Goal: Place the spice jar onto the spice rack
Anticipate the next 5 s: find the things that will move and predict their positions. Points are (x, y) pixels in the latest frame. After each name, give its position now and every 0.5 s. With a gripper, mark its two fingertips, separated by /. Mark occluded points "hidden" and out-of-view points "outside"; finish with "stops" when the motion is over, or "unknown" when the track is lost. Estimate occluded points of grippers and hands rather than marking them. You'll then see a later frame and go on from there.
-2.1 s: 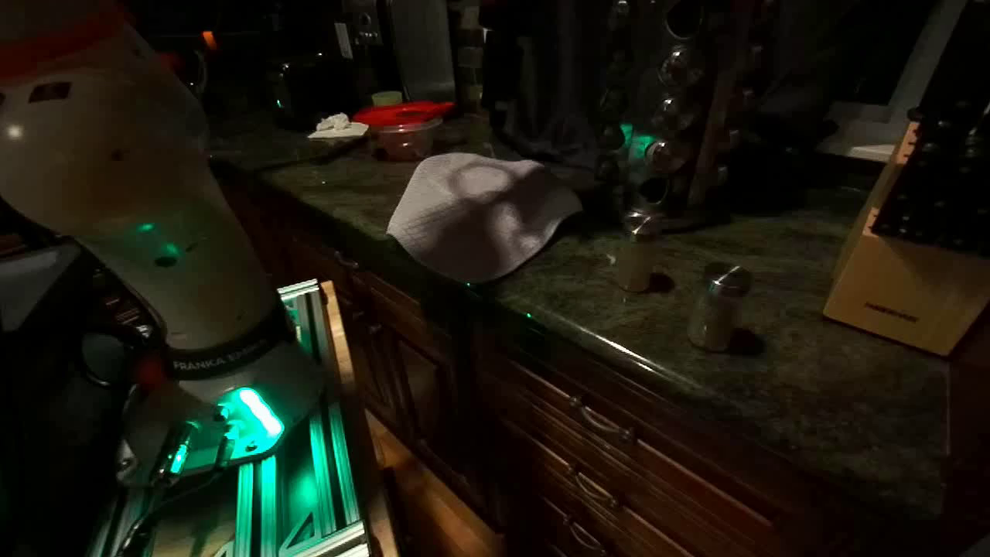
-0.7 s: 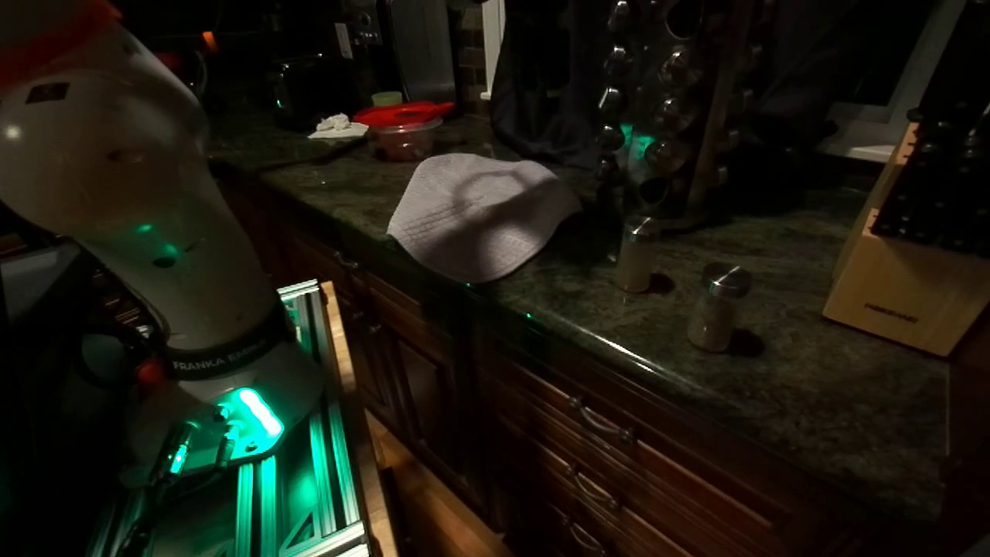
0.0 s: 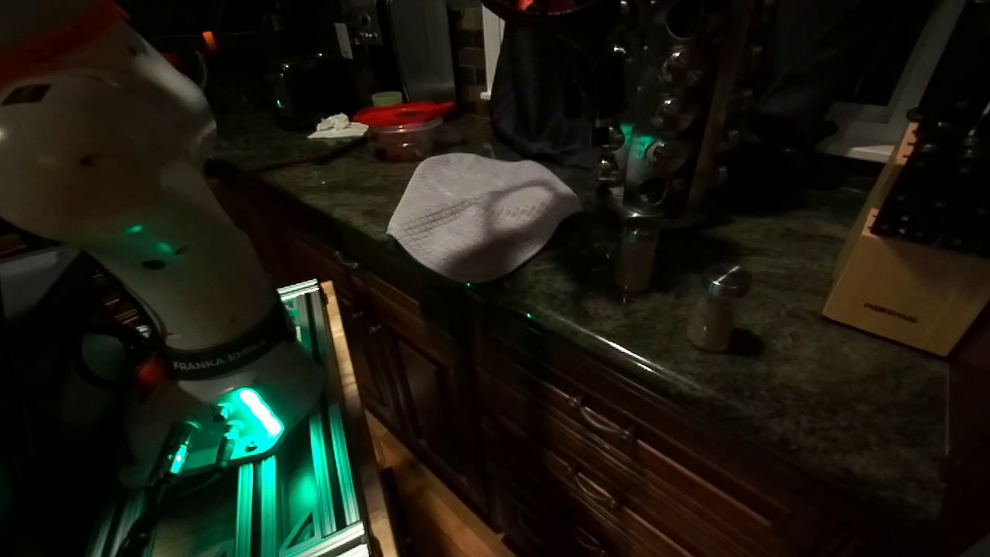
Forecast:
black two-finger gripper: (549, 107)/(603, 121) (562, 118)/(615, 134) (576, 134)/(629, 150) (589, 156)/(641, 172) (598, 193)/(648, 210) (602, 224)/(649, 243) (608, 234)/(654, 252) (610, 237)/(657, 255) (612, 235)/(659, 253) (617, 237)/(655, 252) (620, 238)/(653, 251)

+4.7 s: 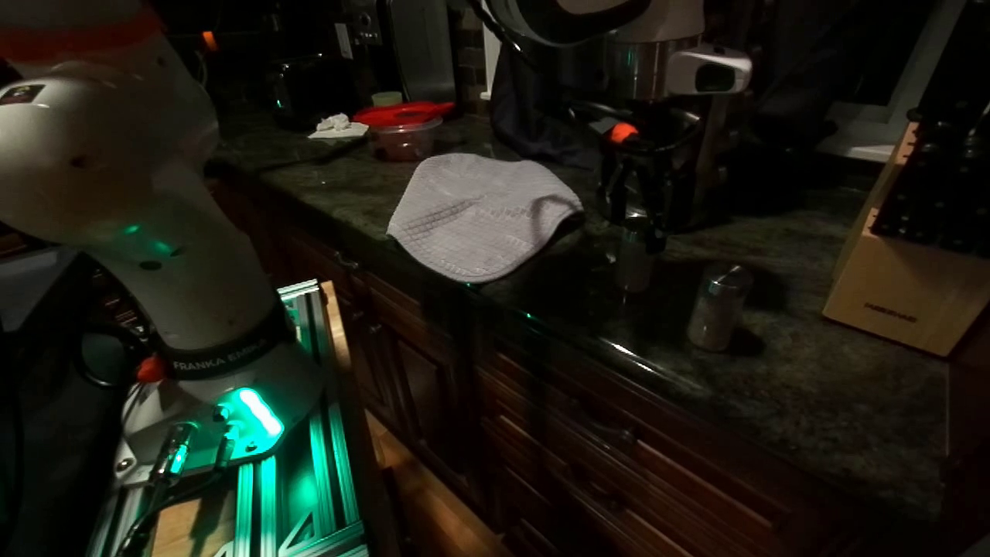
glass spice jar with metal lid: (637, 252) (639, 251) (640, 250) (638, 247) (631, 242) (624, 237) (620, 229) (628, 215) (640, 205) (651, 202) (661, 200)
black two-finger gripper: (619, 238)/(653, 252) (621, 238)/(653, 251) (623, 237)/(653, 250) (623, 235)/(651, 248) (619, 230)/(644, 246) (615, 226)/(637, 244) (613, 218)/(633, 239) (622, 206)/(642, 227) (634, 195)/(654, 217) (645, 194)/(665, 216) (655, 191)/(675, 213)

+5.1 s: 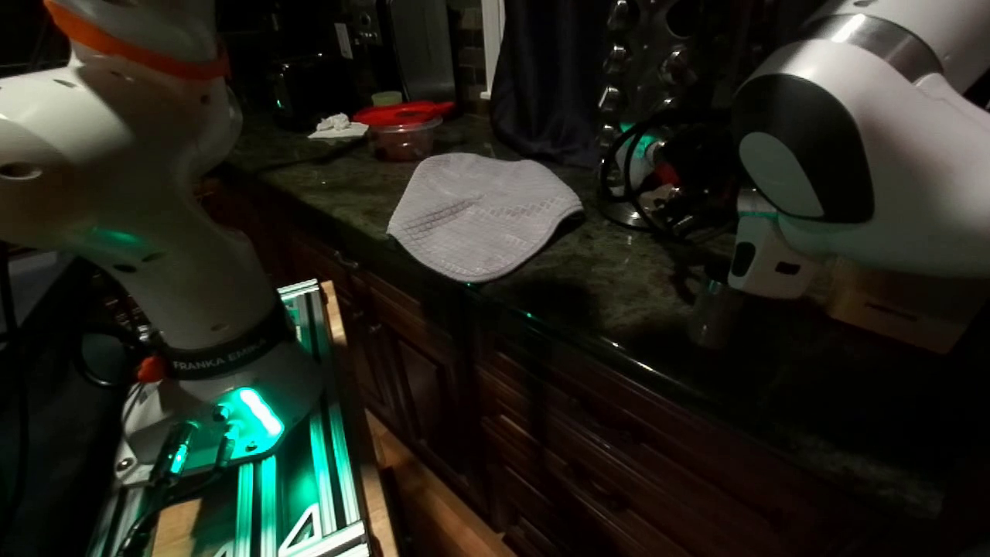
glass spice jar with metal lid: (718, 306) (716, 304) (714, 301) (711, 300) (708, 297) (707, 296) (707, 295) (704, 293) (700, 289) (697, 287) (693, 284)

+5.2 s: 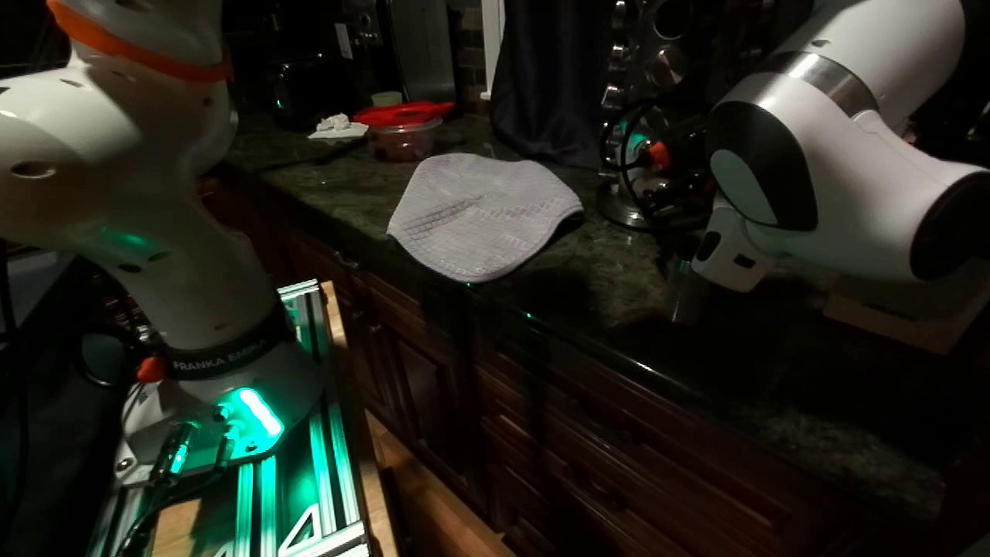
black two-finger gripper: (647, 183)/(670, 203) (645, 183)/(668, 201) (646, 183)/(669, 201) (648, 182)/(671, 201) (647, 181)/(670, 199) (648, 181)/(673, 198) (647, 178)/(680, 200) (644, 173)/(693, 206) stops

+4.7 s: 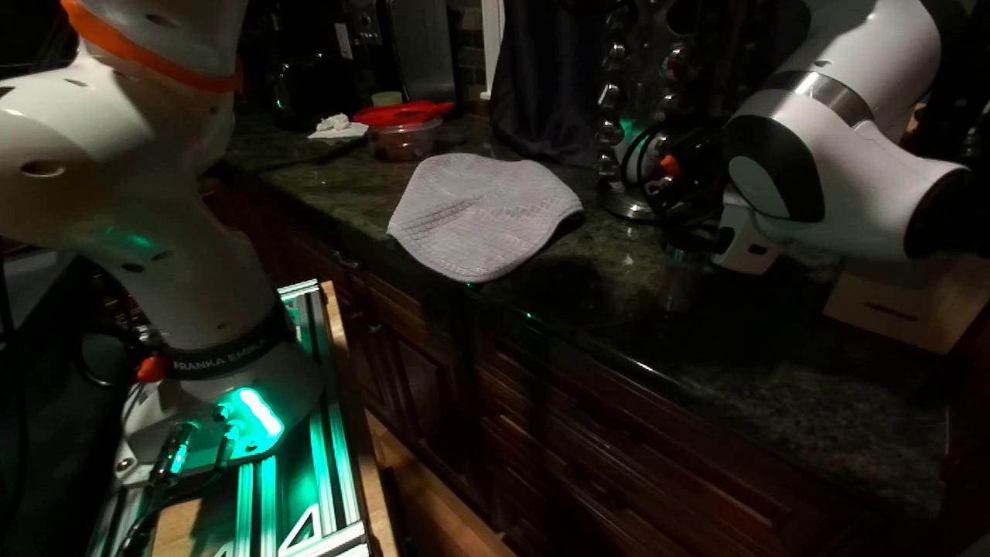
black two-finger gripper: (642, 172)/(691, 204) (638, 170)/(687, 201) (635, 169)/(685, 199) (633, 168)/(684, 196) (634, 161)/(685, 190) (634, 157)/(685, 187) (634, 153)/(685, 184) (634, 146)/(684, 178) (634, 127)/(683, 160) (631, 118)/(679, 150) (623, 119)/(673, 148)

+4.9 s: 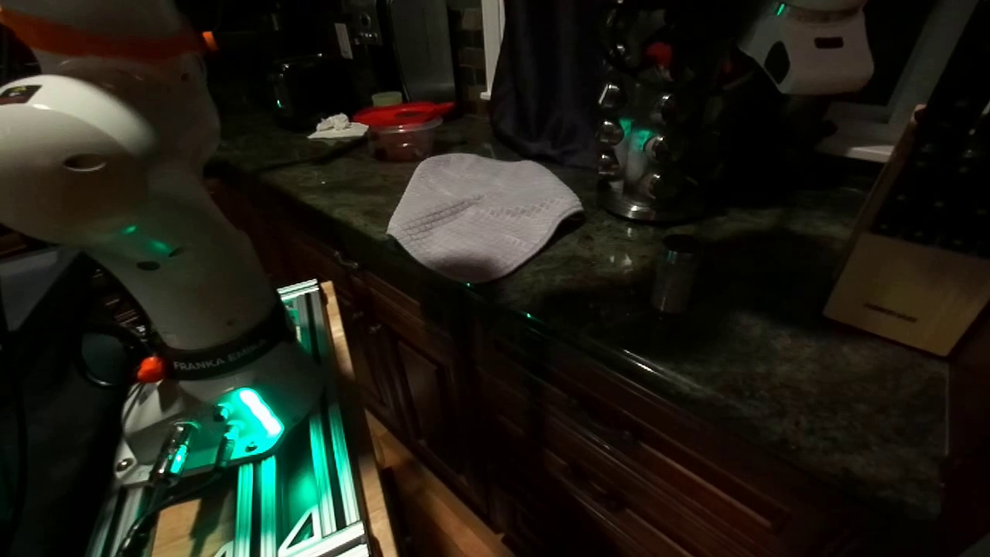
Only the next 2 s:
black two-finger gripper: (625, 119)/(674, 149) (610, 116)/(661, 141) (584, 91)/(638, 111) (556, 61)/(612, 76) (534, 34)/(591, 46)

